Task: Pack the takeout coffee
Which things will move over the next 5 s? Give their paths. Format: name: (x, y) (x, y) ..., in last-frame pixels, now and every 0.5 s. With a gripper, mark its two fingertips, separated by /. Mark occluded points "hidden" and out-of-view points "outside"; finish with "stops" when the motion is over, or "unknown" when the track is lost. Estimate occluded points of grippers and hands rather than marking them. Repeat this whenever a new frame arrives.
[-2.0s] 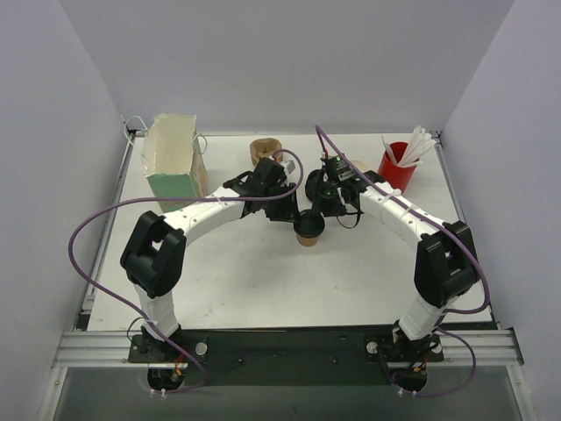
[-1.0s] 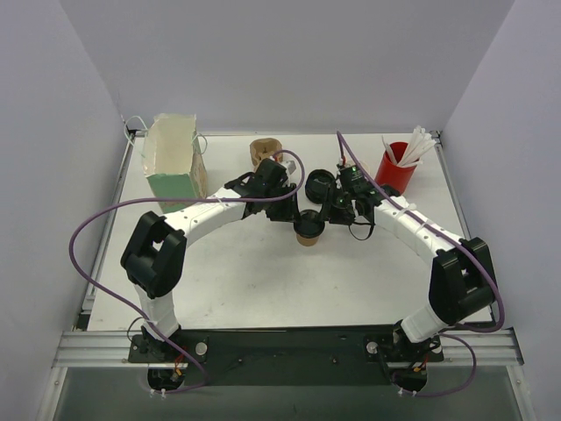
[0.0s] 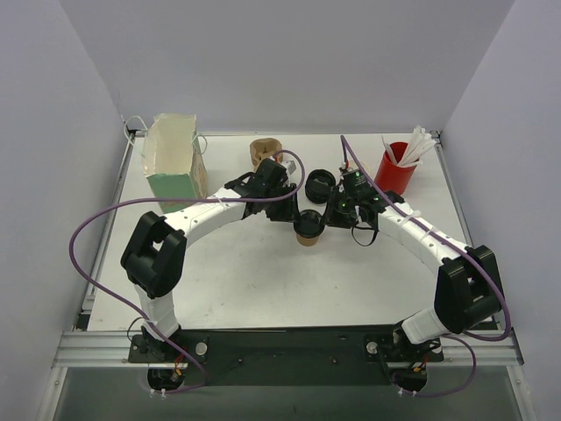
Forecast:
robot's right gripper: (320, 223)/(324, 224) (320, 223)/(322, 223) (320, 223)/(322, 223) (319, 223)/(323, 224) (317, 230)/(321, 231) (317, 229)/(320, 229) (316, 229)/(318, 229) (315, 227)/(317, 228) (312, 230)/(318, 230) (309, 231)/(317, 232) (305, 234)/(316, 234)

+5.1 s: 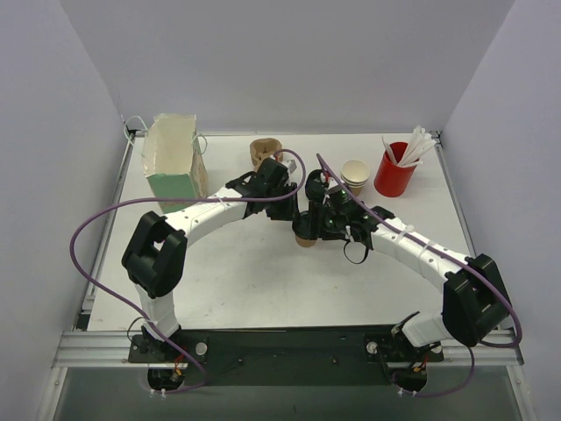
robot's right gripper: (304, 235)/(315, 235) (303, 234)/(315, 233) (304, 234)/(316, 233) (308, 239)/(320, 238) (315, 220)/(327, 221) (317, 215)/(324, 216) (317, 216)/(323, 217) (317, 217)/(320, 217) stops

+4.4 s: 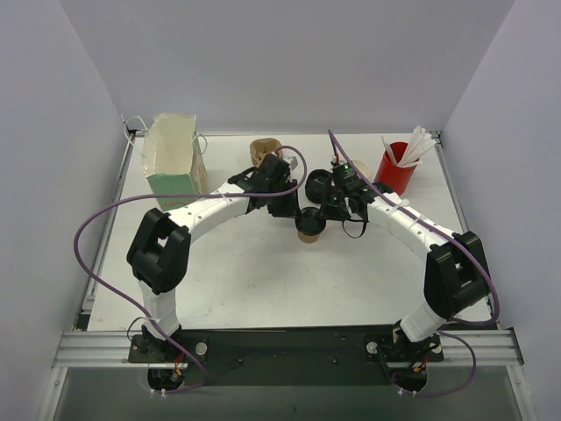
robot's left gripper: (294, 216)/(301, 216) (293, 216)/(300, 216) (293, 213)/(302, 213) (289, 216)/(298, 216) (286, 221)/(294, 221) (287, 221)/(293, 221) (287, 223)/(292, 223) (287, 222)/(292, 222) (287, 222)/(293, 222) (286, 217)/(296, 217) (257, 204)/(268, 202)
robot's right gripper: (317, 217)/(320, 217) (316, 217)/(318, 218) (315, 218)/(318, 219) (312, 220)/(314, 221) (310, 220)/(312, 220) (309, 221)/(312, 221) (308, 221)/(311, 221) (309, 221)/(311, 221) (307, 217)/(312, 218) (305, 216)/(315, 217) (294, 212)/(313, 212)

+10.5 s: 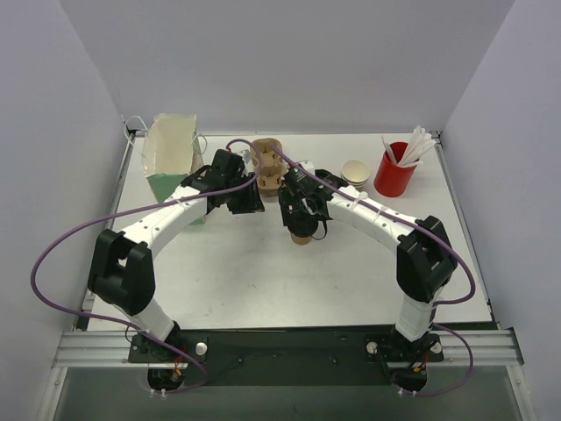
brown coffee cup with black lid: (302, 226) (328, 227) (353, 227) (379, 228) (394, 233) stops
robot's left gripper: (253, 211)/(264, 209) (253, 211)/(264, 209) (254, 211)/(265, 209) (256, 212)/(266, 210) (256, 212)/(267, 211) (256, 212)/(267, 211) (257, 209)/(267, 208) (257, 181)/(266, 180) (254, 175)/(262, 174) stops
robot's right gripper: (288, 222)/(310, 219) (290, 222)/(311, 218) (312, 218)/(334, 218) (366, 216)/(388, 223) (385, 222)/(405, 231) (381, 221)/(410, 234) (383, 204)/(412, 218) (331, 176)/(362, 182) (331, 186)/(362, 192) stops

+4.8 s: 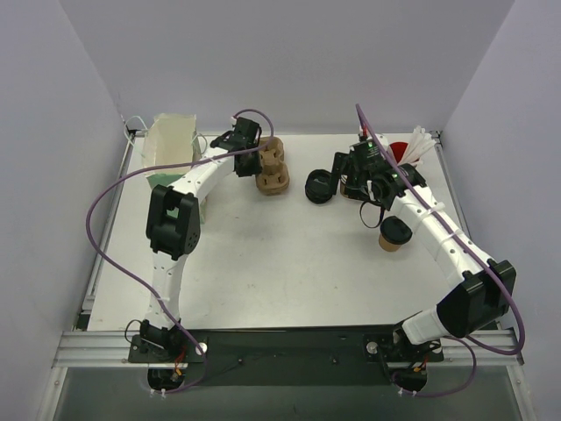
brown cardboard cup carrier: (270, 165) (271, 165) (272, 164) (274, 165) (275, 168) (272, 174) (268, 183) stops
robot's left gripper: (250, 174)/(258, 173) (252, 174)/(260, 172) (255, 173)/(262, 172) (257, 172)/(261, 172) (258, 173)/(261, 172) (254, 180)/(256, 180) (250, 186)/(256, 185) (253, 174)/(262, 173) stops
robot's right gripper: (330, 188)/(360, 195) (329, 189)/(359, 195) (328, 191)/(358, 197) (328, 191)/(358, 197) (328, 193)/(358, 199) (325, 195)/(355, 201) (318, 201)/(347, 205) stops

